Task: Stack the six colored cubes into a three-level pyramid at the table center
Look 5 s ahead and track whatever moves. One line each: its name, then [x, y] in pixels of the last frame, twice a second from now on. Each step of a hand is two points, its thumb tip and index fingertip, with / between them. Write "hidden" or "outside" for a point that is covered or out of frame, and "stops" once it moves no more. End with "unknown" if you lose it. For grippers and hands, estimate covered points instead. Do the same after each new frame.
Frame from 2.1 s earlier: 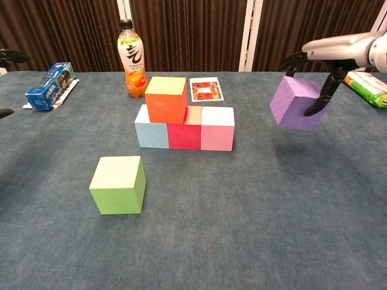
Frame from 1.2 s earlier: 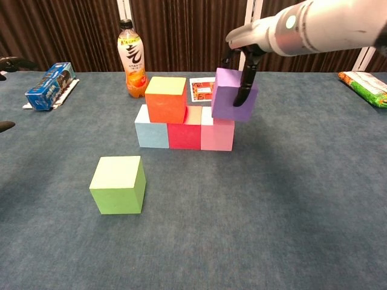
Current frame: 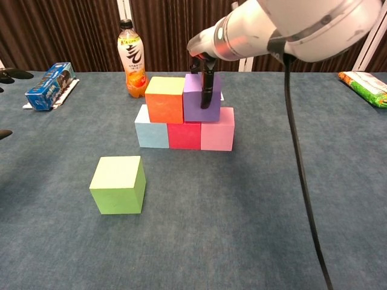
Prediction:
left robot hand: [12, 132]/[33, 76] [14, 133]/[35, 78] [14, 134]/[35, 79] [13, 136]/[34, 81] [13, 138]/[34, 83] [13, 139]/[34, 84] [13, 139]/[35, 84] [21, 144]/[47, 89] [41, 167]/[75, 112] [90, 196]/[129, 138] [113, 196]/[144, 147]
right robot hand: [204, 108]/[193, 75] [201, 110]/[190, 77] [202, 110]/[191, 77] [203, 111]/[191, 77] [203, 111]/[191, 77] [206, 112]/[192, 77] [222, 105]/[206, 68] [261, 87]/[243, 46] [282, 92]/[265, 53] [334, 95]/[315, 52] [369, 102]/[347, 57]

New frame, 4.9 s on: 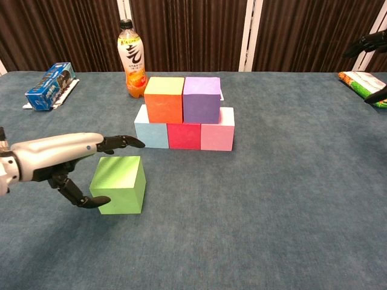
green cube: [119, 185] [122, 178] [119, 71] [166, 49] [185, 56] [186, 65] [182, 66] [181, 67] stops
left robot hand: [110, 199]/[145, 146] [123, 184]/[143, 152] [117, 74]/[139, 35] [166, 50]/[188, 19] [186, 56]/[208, 32] [188, 64]/[208, 42] [185, 65]/[204, 44] [183, 66]/[203, 45] [182, 66]/[201, 46] [181, 67]/[202, 44] [180, 68]/[205, 35]
right robot hand: [365, 101]/[343, 56] [382, 106]/[360, 61] outside outside outside outside outside outside outside outside outside

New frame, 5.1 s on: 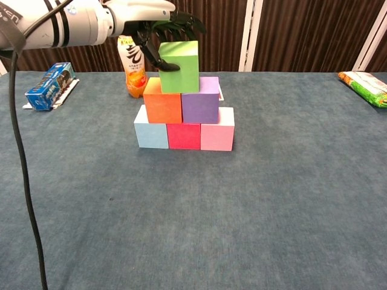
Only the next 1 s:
left robot hand: [180, 68]/[205, 33] [165, 53]/[183, 12] [104, 45]/[113, 0]

